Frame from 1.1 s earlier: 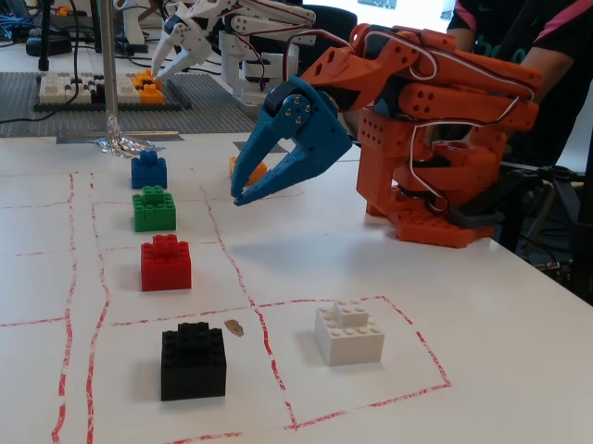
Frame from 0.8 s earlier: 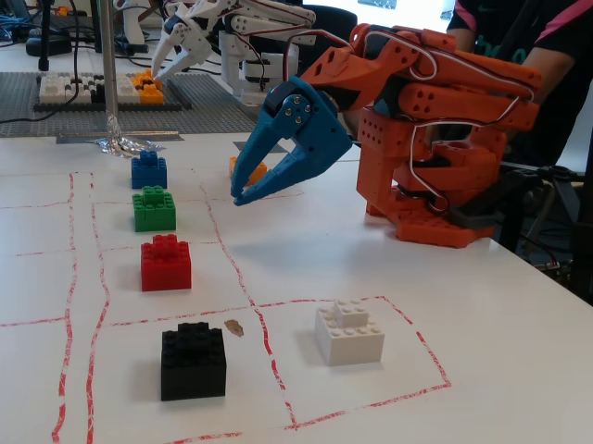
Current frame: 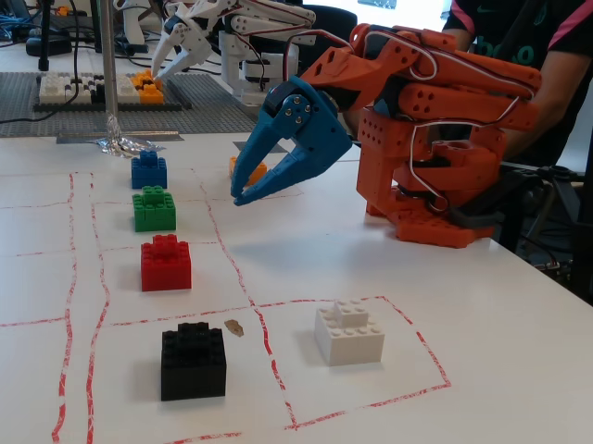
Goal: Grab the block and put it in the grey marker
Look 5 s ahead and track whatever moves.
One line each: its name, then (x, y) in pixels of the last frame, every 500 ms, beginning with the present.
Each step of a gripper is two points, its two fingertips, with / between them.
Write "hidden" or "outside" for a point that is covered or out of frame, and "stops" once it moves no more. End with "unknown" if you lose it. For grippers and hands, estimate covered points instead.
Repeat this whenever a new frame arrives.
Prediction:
black block: (194, 362) (194, 362) (194, 362) (194, 362) (194, 362) (194, 362) (191, 354) (194, 304) (211, 216) (234, 142) (254, 88)
blue gripper: (233, 195)/(236, 203) (229, 155)/(232, 163) (226, 130)/(229, 137) (208, 194)/(212, 213) (208, 298)/(215, 338) (200, 325)/(208, 380) (189, 338)/(195, 389) (187, 303)/(191, 339) (197, 218)/(208, 243) (215, 149)/(243, 159) (232, 99)/(271, 97)

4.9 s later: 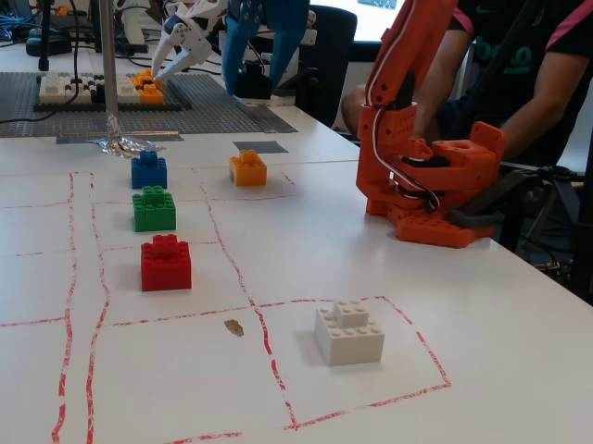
black block: (253, 82) (258, 112) (260, 121) (267, 130) (268, 139) stops
blue gripper: (230, 93)/(271, 92) (239, 121)/(273, 117) (243, 130)/(273, 129) (250, 140)/(280, 136) (247, 147)/(282, 145) (239, 126)/(282, 130) (256, 58)/(273, 58) (223, 39)/(227, 38) (226, 102)/(229, 105) (229, 165)/(232, 171) (235, 202)/(238, 211)

